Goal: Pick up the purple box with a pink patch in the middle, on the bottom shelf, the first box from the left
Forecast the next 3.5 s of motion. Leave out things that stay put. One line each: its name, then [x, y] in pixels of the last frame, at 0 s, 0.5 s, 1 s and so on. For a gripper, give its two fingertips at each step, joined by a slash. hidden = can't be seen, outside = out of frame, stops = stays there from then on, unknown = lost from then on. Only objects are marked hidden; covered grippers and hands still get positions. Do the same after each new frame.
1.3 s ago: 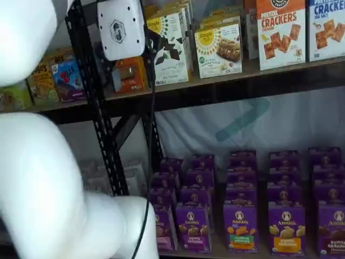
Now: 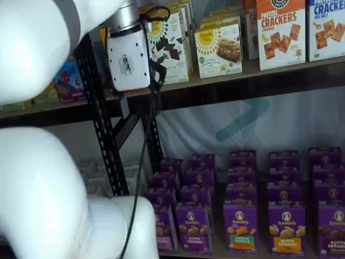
gripper: [127, 114]/[156, 111] [133, 136]/[161, 136] [139, 162]/[165, 163] [144, 181]/[168, 182] [147, 196]/[168, 196] [144, 207]/[164, 207] [138, 213]/[158, 214] [138, 214]/[156, 215]

